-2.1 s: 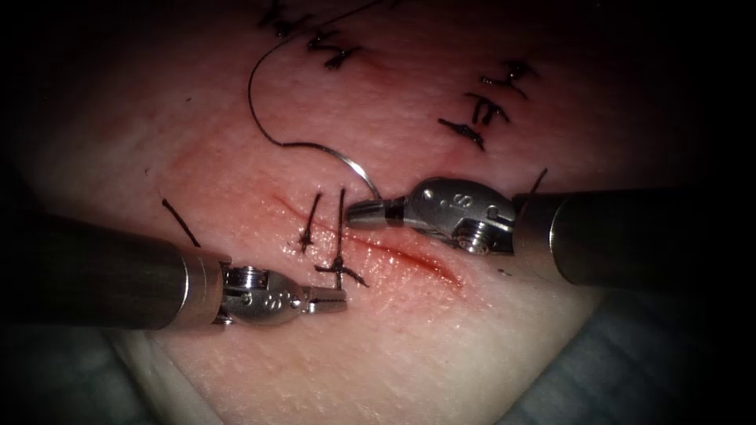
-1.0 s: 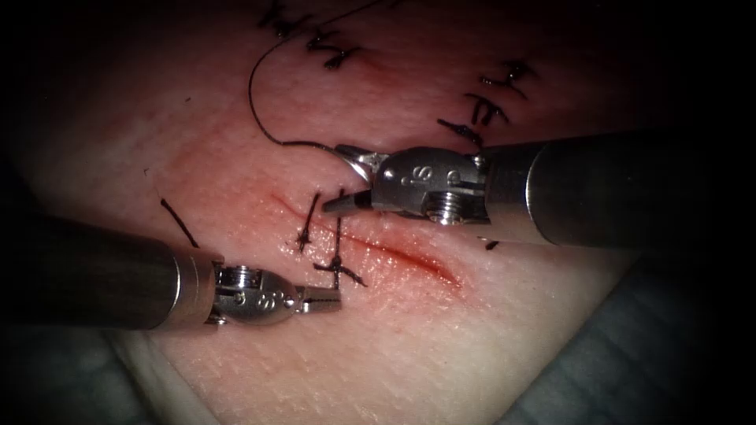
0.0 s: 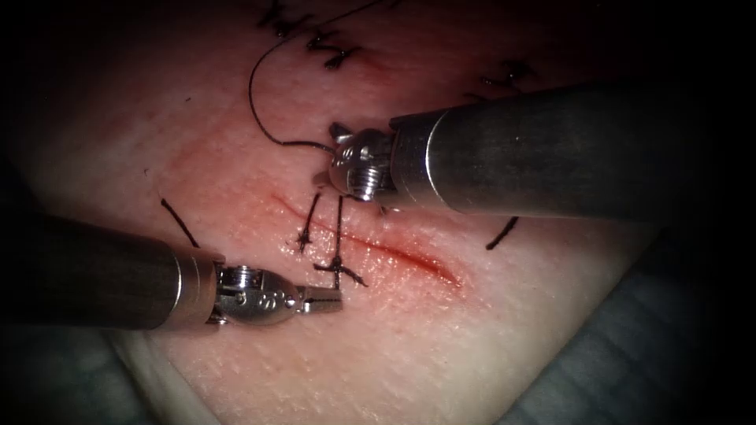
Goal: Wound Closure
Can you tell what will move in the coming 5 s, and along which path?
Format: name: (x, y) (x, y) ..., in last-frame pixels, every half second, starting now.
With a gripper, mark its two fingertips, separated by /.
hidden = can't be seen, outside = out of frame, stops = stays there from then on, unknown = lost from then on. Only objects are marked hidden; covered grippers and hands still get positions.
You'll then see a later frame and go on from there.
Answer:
curved suture needle: (358, 169) (358, 169) (357, 171) (345, 175) (338, 182) (360, 191) (367, 201) (359, 205) stops
black suture thread: (268, 73) (268, 73) (263, 75) (262, 76) (290, 78) (348, 88) (380, 100) (366, 106) (349, 105) (347, 105) (344, 101)
right gripper: (333, 126)/(317, 181) (331, 123)/(320, 170) (324, 136)/(315, 175) (315, 147)/(308, 176) (310, 157)/(306, 179) (329, 169)/(327, 193) (344, 177)/(345, 214) (346, 173)/(352, 236) (353, 162)/(355, 225) (343, 168)/(345, 225) (340, 165)/(340, 210)

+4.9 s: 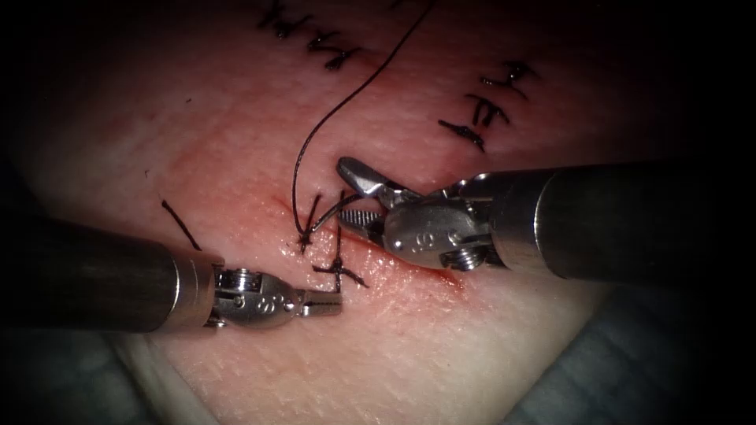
curved suture needle: (357, 204) (353, 197) (359, 203) (380, 200) (385, 201) (385, 207) (388, 189) (380, 192) (373, 208) (382, 200) (391, 191)
black suture thread: (346, 103) (338, 94) (343, 99) (384, 98) (395, 97) (390, 100) (386, 90) (384, 93) (393, 104) (417, 96) (434, 79)
left gripper: (340, 297)/(340, 311) (341, 297)/(341, 311) (344, 295)/(344, 309) (356, 276)/(356, 289) (371, 257)/(371, 269) (373, 266)/(373, 279) (365, 277)/(365, 290) (358, 280)/(358, 293) stops
right gripper: (340, 163)/(341, 216) (339, 171)/(337, 185) (344, 173)/(342, 188) (369, 167)/(364, 183) (374, 165)/(369, 182) (373, 170)/(370, 186) (376, 150)/(373, 167) (370, 157)/(366, 173) (363, 177)/(359, 194) (376, 167)/(371, 185) (387, 150)/(382, 168)

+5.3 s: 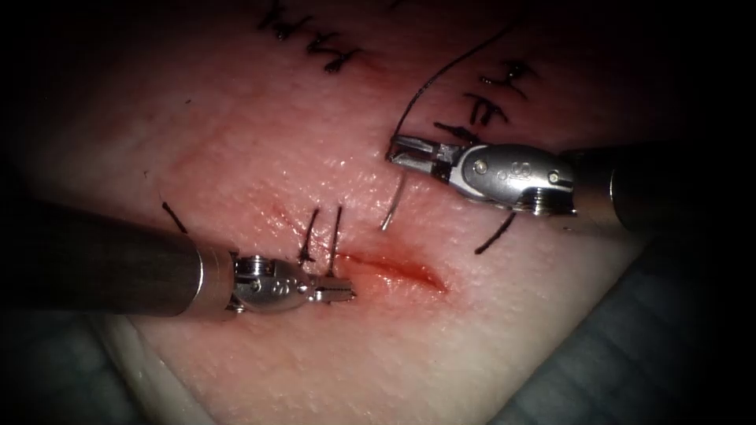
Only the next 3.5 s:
curved suture needle: (396, 185) (390, 178) (375, 180) (363, 198) (355, 228) (346, 257) (344, 263) (344, 263)
black suture thread: (444, 68) (433, 57) (393, 48) (380, 50) (390, 59) (400, 68) (409, 79) (409, 79)
right gripper: (393, 141)/(389, 157) (387, 125)/(382, 143) (364, 124)/(360, 140) (351, 142)/(346, 155) (344, 171)/(339, 183) (338, 201)/(333, 211) (339, 213)/(334, 223) (338, 213)/(333, 223)

